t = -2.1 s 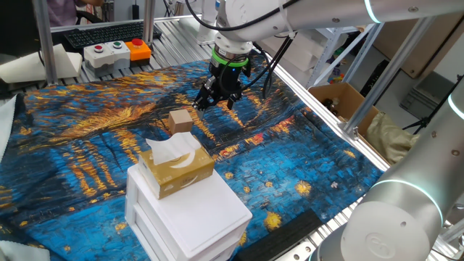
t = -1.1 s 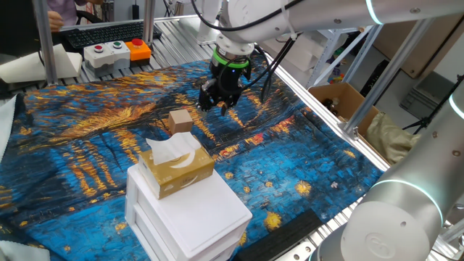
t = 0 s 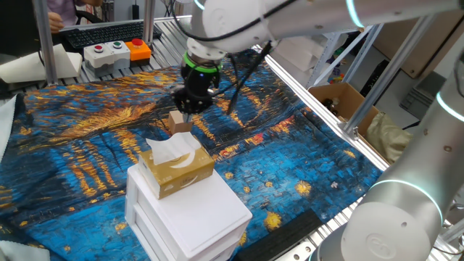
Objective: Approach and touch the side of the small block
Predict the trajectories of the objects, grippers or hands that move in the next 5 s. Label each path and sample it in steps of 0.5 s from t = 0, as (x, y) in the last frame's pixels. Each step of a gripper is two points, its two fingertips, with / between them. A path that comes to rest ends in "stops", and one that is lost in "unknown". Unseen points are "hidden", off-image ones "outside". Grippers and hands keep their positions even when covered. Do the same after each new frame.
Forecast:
gripper: (186, 121)/(186, 121) (179, 114)/(179, 114) (176, 114)/(176, 114) (176, 114)/(176, 114) (176, 114)/(176, 114) (176, 114)/(176, 114) (176, 114)/(176, 114) (176, 114)/(176, 114) (175, 118)/(175, 118) (169, 113)/(169, 113) (165, 104)/(165, 104)

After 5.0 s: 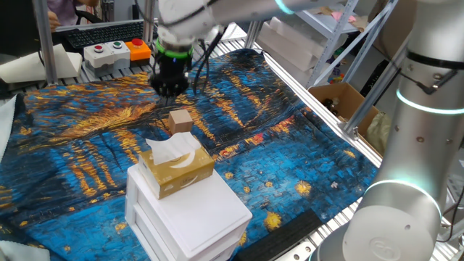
gripper: (165, 104)/(165, 104) (165, 99)/(165, 99) (166, 100)/(166, 100) (166, 100)/(166, 100) (162, 101)/(162, 101) (156, 106)/(156, 106) (153, 110)/(153, 110) (151, 115)/(151, 115) (154, 120)/(154, 120) (157, 123)/(157, 123) (162, 122)/(162, 122)

